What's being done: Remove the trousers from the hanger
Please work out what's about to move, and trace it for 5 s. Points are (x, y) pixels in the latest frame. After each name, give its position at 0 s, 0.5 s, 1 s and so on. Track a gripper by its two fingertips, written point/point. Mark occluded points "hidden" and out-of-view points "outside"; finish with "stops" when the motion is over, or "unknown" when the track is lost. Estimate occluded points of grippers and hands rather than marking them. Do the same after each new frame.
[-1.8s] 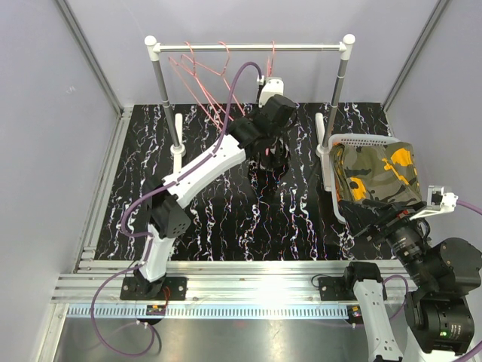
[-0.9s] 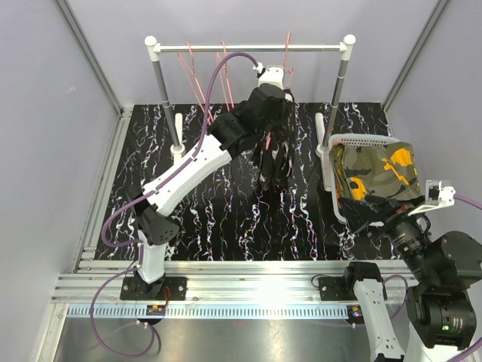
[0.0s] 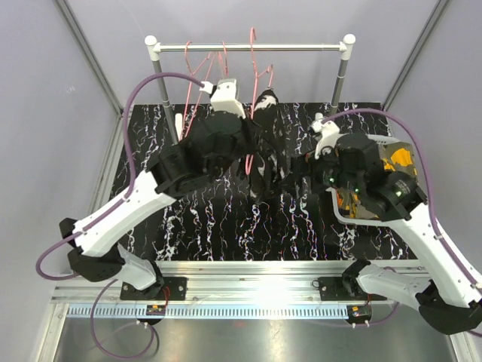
black and white patterned trousers: (268, 147) (261, 142) (254, 136) (250, 134) (259, 133) (261, 130) (259, 131) (258, 132) (259, 136) (265, 146) (270, 157)
pink wire hanger: (257, 105) (248, 103) (239, 101) (233, 99) (234, 98) (231, 96) (235, 96) (238, 97) (243, 101) (253, 110) (262, 119)
robot's left gripper: (259, 127)/(259, 127) (251, 138)/(251, 138) (248, 128)/(249, 128) (244, 124)/(245, 123) (246, 123)/(246, 122) (244, 120)/(244, 120) (252, 120)/(252, 120) (252, 121)/(253, 120) (253, 123)/(254, 122) (253, 123)/(254, 123) (262, 134)/(263, 134)
robot's right gripper: (280, 184)/(304, 172) (252, 213)/(274, 191) (262, 203)/(288, 185) (251, 205)/(276, 186) (255, 186)/(282, 167) (264, 181)/(289, 159) (263, 180)/(287, 156) (258, 187)/(283, 166) (256, 181)/(283, 165) (259, 173)/(285, 153) (263, 171)/(289, 147)

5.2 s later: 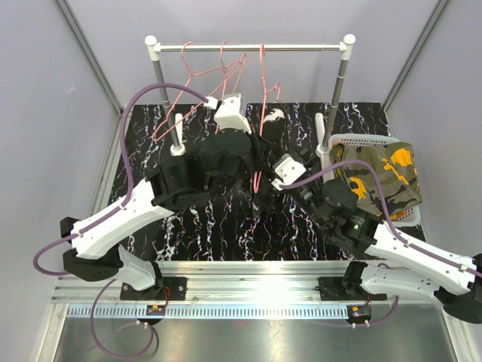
black and white patterned trousers: (272, 161) (275, 157) (276, 153) (278, 148) (280, 143) (283, 144) (302, 136) (355, 147) (402, 159) (400, 165) (397, 171)
pink wire hanger: (265, 122) (265, 126) (264, 129) (263, 131) (261, 133) (259, 142) (259, 157) (265, 170) (270, 183) (269, 189) (269, 195)
robot's left gripper: (269, 144)/(269, 143) (269, 147)/(270, 147) (267, 151)/(267, 151) (269, 155)/(270, 155) (261, 152)/(262, 153) (252, 167)/(252, 167) (252, 180)/(253, 180) (260, 192)/(261, 192) (260, 203)/(260, 203) (256, 216)/(256, 216) (252, 216)/(253, 216)
robot's right gripper: (261, 166)/(286, 142) (266, 158)/(288, 138) (265, 157)/(291, 135) (267, 153)/(290, 137) (280, 135)/(281, 134) (294, 128)/(296, 127) (333, 103)/(335, 102) (402, 96)/(405, 96) (424, 146)/(427, 145) (435, 150)/(437, 150) (426, 160)/(428, 159)

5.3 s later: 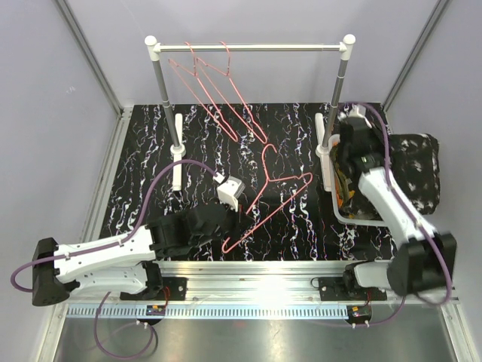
black and white patterned trousers: (395, 175) (383, 179) (379, 179) stops
pink wire hanger: (268, 199) (265, 194) (259, 179) (262, 141) (261, 112) (268, 94) (274, 99) (273, 98) (273, 99) (270, 92) (275, 96)
robot's left gripper: (252, 220)/(252, 220) (250, 219)/(251, 219) (248, 205)/(248, 206) (252, 164)/(252, 164) (255, 144)/(256, 144) (260, 114)/(261, 114) (268, 123)/(268, 123) (253, 137)/(281, 142) (194, 152)/(228, 153) (125, 191)/(156, 181) (115, 205)/(146, 195)
robot's right gripper: (398, 147)/(400, 146) (364, 159)/(367, 158) (343, 150)/(372, 156) (351, 175)/(371, 193) (366, 151)/(388, 171) (352, 162)/(378, 174) (344, 169)/(369, 177) (347, 174)/(375, 180) (354, 194)/(385, 196) (368, 208)/(403, 211) (374, 213)/(410, 216)

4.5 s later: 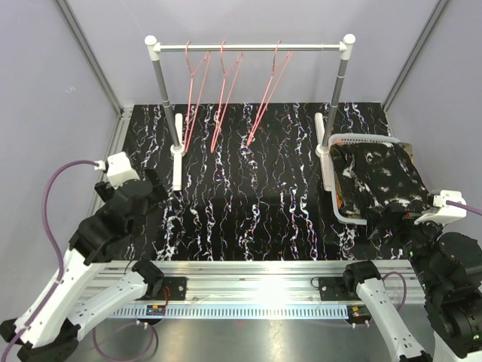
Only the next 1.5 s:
robot's left gripper: (125, 192)/(156, 181) (115, 205)/(146, 195) stops

